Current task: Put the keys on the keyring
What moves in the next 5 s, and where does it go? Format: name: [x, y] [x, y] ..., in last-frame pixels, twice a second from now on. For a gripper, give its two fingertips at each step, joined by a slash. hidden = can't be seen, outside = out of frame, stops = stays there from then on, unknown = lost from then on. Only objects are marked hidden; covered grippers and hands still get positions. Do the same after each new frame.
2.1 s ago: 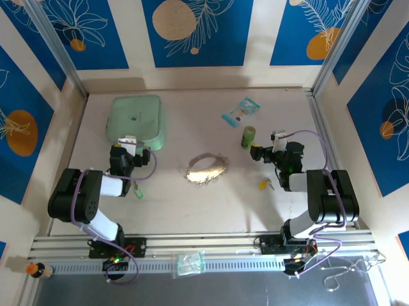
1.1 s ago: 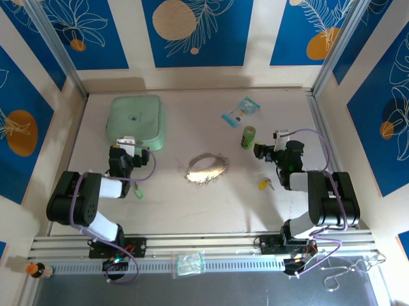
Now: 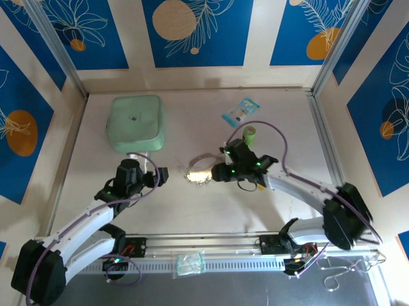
large metal keyring plate with small rings: [207, 168] [207, 168] [207, 168] [207, 168] [205, 170] [196, 174] [197, 176] [201, 177] [196, 180] stops
robot's left gripper: [147, 168]/[165, 169] [140, 179]/[156, 175] [139, 182]/[156, 178] [139, 182]/[155, 179] [139, 181]/[155, 178] [148, 164]/[161, 167] [168, 150]/[176, 160] [188, 166]/[191, 176] [194, 175]/[194, 181] [193, 179]/[193, 180] [190, 181]/[191, 188]
robot's right gripper: [216, 173]/[225, 172] [190, 167]/[197, 164] [187, 167]/[192, 165] [189, 171]/[191, 170] [188, 166]/[189, 166] [196, 160]/[196, 160] [201, 166]/[201, 165] [199, 169]/[199, 168] [195, 172]/[195, 171] stops

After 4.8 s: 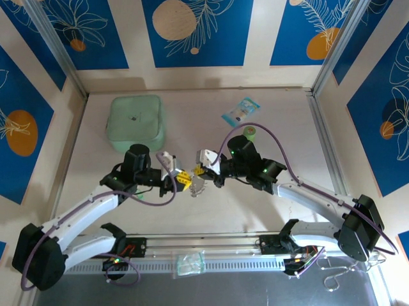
large metal keyring plate with small rings: [197, 180] [195, 182] [200, 183] [196, 190] [194, 191] [189, 182] [184, 177] [181, 178] [177, 178] [185, 183] [185, 183]
robot's left gripper: [191, 180]/[191, 183] [188, 180]/[188, 190] [186, 171]/[188, 179] [192, 180]/[193, 186] [194, 182]/[194, 184] [188, 175]/[188, 175] [186, 163]/[186, 163] [181, 162]/[181, 162] [180, 168]/[180, 168] [182, 174]/[182, 174] [171, 165]/[182, 157]
robot's right gripper: [196, 171]/[196, 170] [195, 171]/[195, 170] [199, 176]/[199, 176] [196, 182]/[196, 182] [195, 182]/[195, 181] [208, 175]/[208, 166] [183, 197]/[183, 188] [179, 182]/[181, 176] [184, 176]/[186, 170] [183, 174]/[185, 169] [185, 172]/[186, 171]

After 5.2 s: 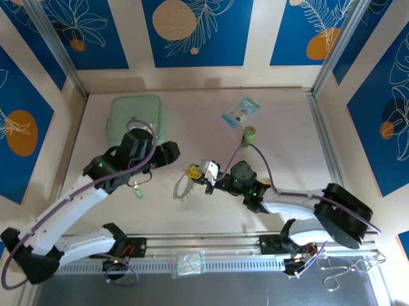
large metal keyring plate with small rings: [185, 182] [196, 188] [194, 192] [195, 194] [197, 196] [193, 197] [194, 199] [196, 198] [196, 197] [194, 192] [194, 189]
robot's left gripper: [163, 154]/[177, 150] [175, 162]/[183, 175] [190, 180]/[191, 188] [192, 184]/[192, 190] [192, 187]/[192, 188] [193, 187]/[193, 187] [193, 189]/[193, 189] [193, 188]/[193, 190] [193, 189]/[193, 189] [193, 182]/[193, 182] [192, 180]/[192, 180]
robot's right gripper: [188, 171]/[189, 171] [197, 178]/[197, 178] [198, 181]/[198, 181] [196, 184]/[196, 184] [196, 187]/[196, 186] [205, 186]/[205, 178] [197, 189]/[197, 185] [195, 188]/[195, 188] [197, 190]/[197, 182] [226, 174]/[232, 172] [250, 181]/[258, 183]

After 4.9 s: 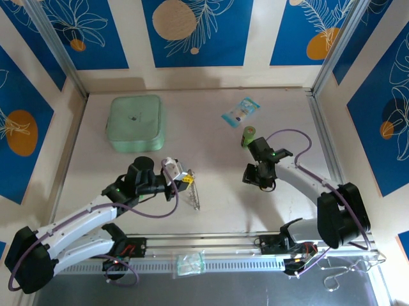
large metal keyring plate with small rings: [194, 189] [194, 189] [194, 190] [195, 191] [196, 193] [196, 193] [196, 194] [196, 194] stops
key with yellow tag: [266, 184] [266, 184] [266, 185] [267, 185] [267, 185] [264, 186] [256, 186] [247, 187] [237, 194] [227, 203] [225, 202]
robot's left gripper: [192, 180]/[192, 180] [192, 179]/[192, 179] [193, 181]/[193, 181] [193, 182]/[193, 182] [194, 184]/[194, 184] [195, 185]/[195, 185] stops
robot's right gripper: [248, 181]/[257, 183] [263, 174]/[272, 178] [258, 175]/[266, 179] [262, 176]/[271, 180] [260, 179]/[266, 184] [262, 180]/[267, 184] [263, 181]/[265, 182] [255, 180]/[256, 180] [234, 195]/[234, 195] [227, 198]/[227, 198] [223, 197]/[225, 197]

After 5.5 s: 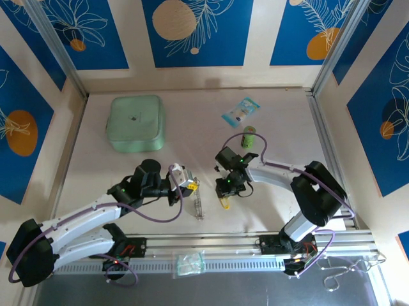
key with yellow tag: [224, 201] [223, 202] [222, 203] [222, 203] [222, 203] [221, 201] [215, 190] [209, 189] [203, 190] [200, 189] [199, 189]
robot's right gripper: [221, 195]/[225, 194] [222, 197]/[225, 196] [224, 197]/[226, 196] [223, 197]/[227, 196] [223, 197]/[225, 196] [223, 192]/[223, 192] [216, 181]/[216, 181] [210, 187]/[210, 187] [203, 187]/[203, 187] [201, 186]/[201, 186] [201, 183]/[201, 183]

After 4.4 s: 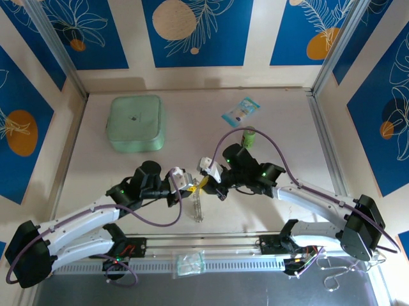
robot's right gripper: [201, 186]/[201, 186] [201, 184]/[201, 184] [200, 182]/[200, 181] [201, 187]/[201, 187] [203, 192]/[203, 190] [204, 195]/[204, 188] [203, 193]/[203, 193] stops

